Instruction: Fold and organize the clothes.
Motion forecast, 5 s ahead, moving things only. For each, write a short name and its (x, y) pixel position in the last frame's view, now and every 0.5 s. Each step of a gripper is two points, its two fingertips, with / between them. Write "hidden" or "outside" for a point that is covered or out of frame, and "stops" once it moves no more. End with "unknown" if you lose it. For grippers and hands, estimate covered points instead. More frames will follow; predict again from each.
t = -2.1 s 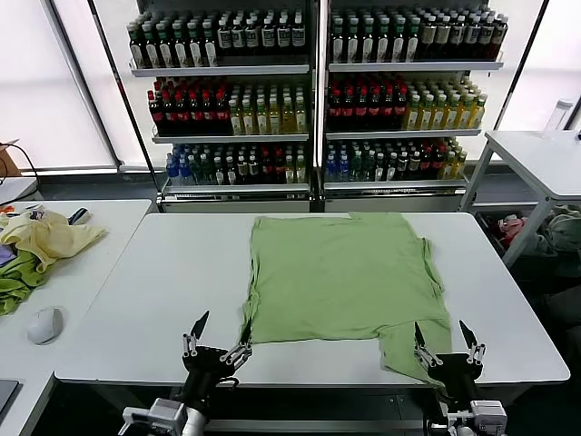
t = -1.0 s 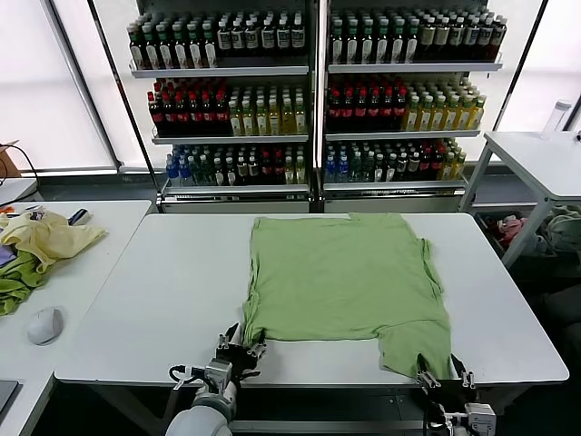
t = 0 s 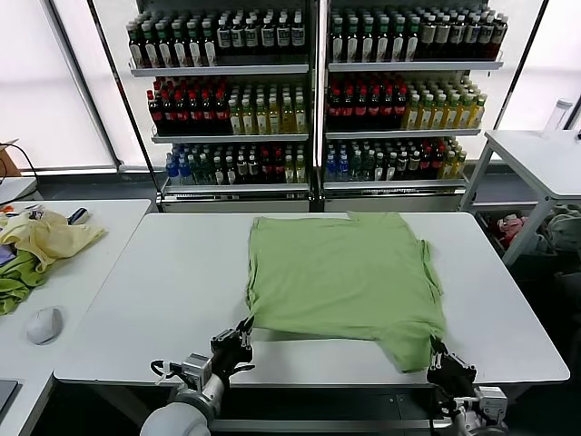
light green shirt: (347, 280) (344, 266) (340, 258) (339, 257) (340, 257) (340, 258) (340, 258) (339, 262) (337, 279) (330, 300) (330, 301)
robot's left gripper: (252, 317)/(254, 317) (251, 295)/(254, 295) (255, 274)/(257, 275) (253, 270)/(259, 273) (237, 275)/(261, 283) (239, 278)/(266, 287) (251, 286)/(259, 288) (251, 290)/(253, 290) (241, 314)/(243, 315) (216, 322)/(227, 326) (205, 283)/(236, 293)
robot's right gripper: (432, 329)/(429, 329) (435, 282)/(432, 282) (430, 254)/(427, 254) (417, 255)/(410, 256) (447, 267)/(420, 271) (453, 283)/(420, 286) (435, 290)/(421, 291) (429, 298)/(426, 298) (429, 323)/(425, 323) (441, 315)/(422, 319) (438, 268)/(403, 273)

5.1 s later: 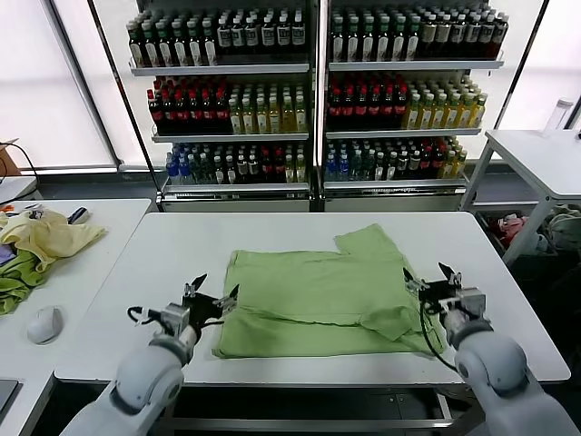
light green shirt: (330, 302) (330, 302) (330, 302) (329, 302) (327, 302) (327, 303) (326, 303) (327, 314) (327, 320) (326, 321) (300, 317)
robot's left gripper: (207, 274)/(240, 284) (221, 246)/(251, 254) (225, 251)/(254, 256) (230, 260)/(251, 263) (242, 265)/(246, 265) (239, 258)/(241, 258) (235, 258)/(237, 258) (241, 285)/(244, 286) (238, 295)/(250, 299) (222, 305)/(254, 311) (220, 313)/(241, 316)
robot's right gripper: (432, 260)/(398, 265) (407, 236)/(377, 239) (401, 236)/(372, 237) (392, 246)/(373, 246) (379, 249)/(376, 249) (381, 237)/(379, 237) (391, 243)/(388, 243) (409, 273)/(407, 273) (415, 295)/(404, 296) (425, 303)/(394, 306) (424, 303)/(390, 307)

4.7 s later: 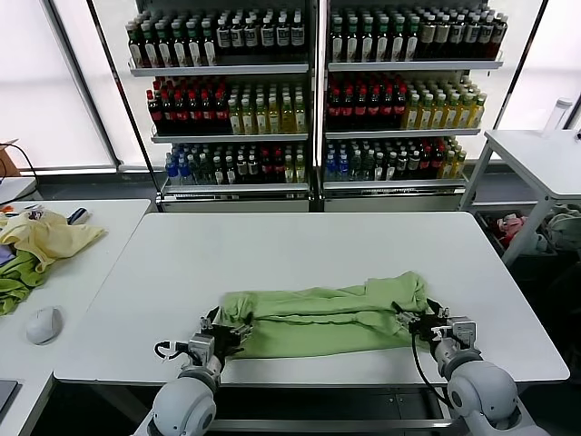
light green shirt: (326, 321) (282, 314) (239, 308) (209, 302) (236, 303) (248, 306) (249, 307) (249, 307) (249, 307) (226, 300) (188, 289)
robot's left gripper: (219, 310)/(251, 315) (220, 315)/(233, 316) (166, 296)/(169, 296) (132, 258)/(135, 258) (216, 265)/(219, 264) (262, 278)/(271, 277) (244, 272)/(272, 273) (190, 280)/(222, 278) (190, 302)/(220, 299) (201, 304)/(215, 300) (204, 303)/(205, 301)

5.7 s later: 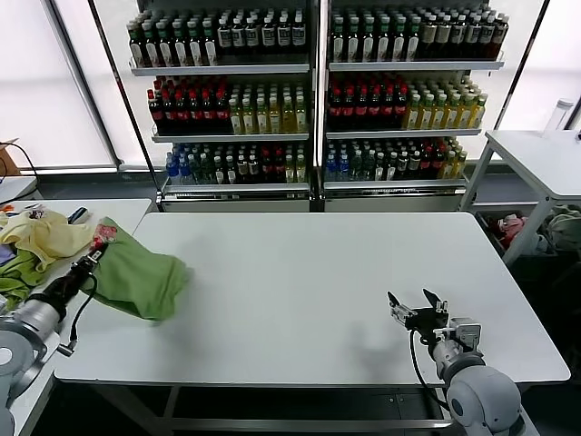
light green shirt: (134, 273) (169, 274) (227, 280) (254, 287) (254, 287) (254, 287) (265, 284) (293, 277) (322, 271) (328, 270) (328, 270)
robot's left gripper: (110, 249)/(111, 247) (169, 243)/(172, 242) (264, 260)/(268, 260) (288, 261)/(311, 266) (207, 259)/(242, 260) (159, 267)/(197, 265) (151, 269)/(190, 266) (150, 271)/(189, 269) (156, 273)/(194, 272) (170, 276)/(209, 276) (172, 276)/(211, 277)
robot's right gripper: (423, 295)/(387, 298) (423, 292)/(388, 294) (430, 289)/(394, 291) (417, 279)/(381, 281) (356, 272)/(323, 273) (312, 281)/(281, 284) (304, 285)/(291, 286) (332, 270)/(329, 271) (373, 243)/(363, 246) (414, 246)/(381, 252) (437, 262)/(397, 267)

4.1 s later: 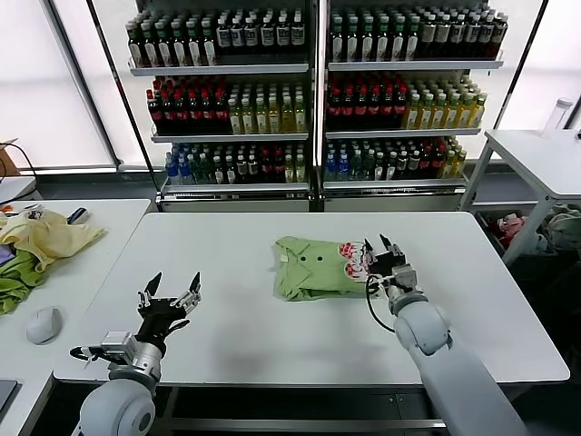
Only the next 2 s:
robot's left gripper: (159, 275)/(198, 273) (172, 276)/(210, 276) stops
robot's right gripper: (380, 240)/(365, 244) (422, 250)/(385, 256) (439, 264)/(398, 269) (440, 270)/(398, 275) (447, 268)/(404, 273)

